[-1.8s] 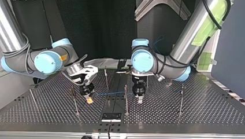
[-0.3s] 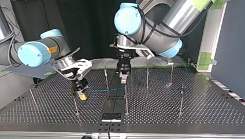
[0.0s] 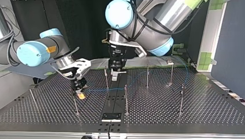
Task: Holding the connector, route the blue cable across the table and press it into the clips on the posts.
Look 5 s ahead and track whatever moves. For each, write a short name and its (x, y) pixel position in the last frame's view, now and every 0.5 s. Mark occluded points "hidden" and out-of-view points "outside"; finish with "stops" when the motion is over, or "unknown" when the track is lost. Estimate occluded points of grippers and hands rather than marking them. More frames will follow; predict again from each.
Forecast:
blue cable with connector: (143, 75) (143, 75) (143, 75) (143, 75) (143, 75) (143, 75) (142, 74) (142, 72) (142, 69) stops
robot's left gripper: (114, 77) (113, 83) (114, 94) (113, 96) (115, 94) (114, 92) (114, 84) (115, 78) (116, 69) (119, 65) (117, 67)
robot's right gripper: (85, 93) (85, 93) (85, 93) (85, 93) (85, 93) (85, 93) (88, 88) (89, 80) (93, 70) (93, 66) (93, 65)

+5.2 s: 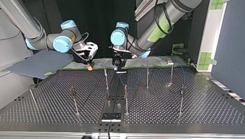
blue cable with connector: (141, 70) (140, 71) (140, 72) (139, 73) (139, 74) stops
robot's left gripper: (116, 70) (115, 69) (115, 74) (117, 78) (114, 79) (114, 75) (112, 68) (100, 60) (98, 60) (95, 67) (93, 68)
robot's right gripper: (92, 66) (88, 68) (87, 69) (82, 71) (79, 73) (79, 73) (80, 73) (78, 73) (74, 74) stops

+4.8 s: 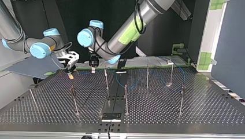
blue cable with connector: (137, 74) (137, 74) (137, 75) (137, 75) (137, 75) (137, 75) (135, 76) (134, 78) (131, 79) (129, 80) (127, 82)
robot's left gripper: (94, 70) (96, 69) (97, 71) (96, 76) (95, 76) (96, 75) (93, 77) (90, 80) (84, 84) (85, 89) (90, 97)
robot's right gripper: (74, 74) (74, 74) (75, 74) (76, 74) (75, 75) (73, 75) (67, 81) (60, 86) (53, 90) (51, 91) (50, 92)

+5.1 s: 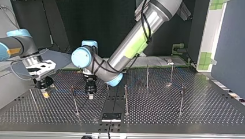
robot's left gripper: (91, 98) (92, 99) (88, 92) (85, 84) (78, 81) (78, 81) (84, 83) (86, 77) (93, 66) (98, 57) (104, 51)

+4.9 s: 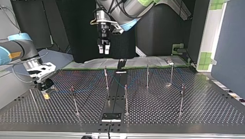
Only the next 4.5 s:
robot's left gripper: (104, 53) (108, 50) (120, 52) (129, 45) (134, 39) (137, 35) stops

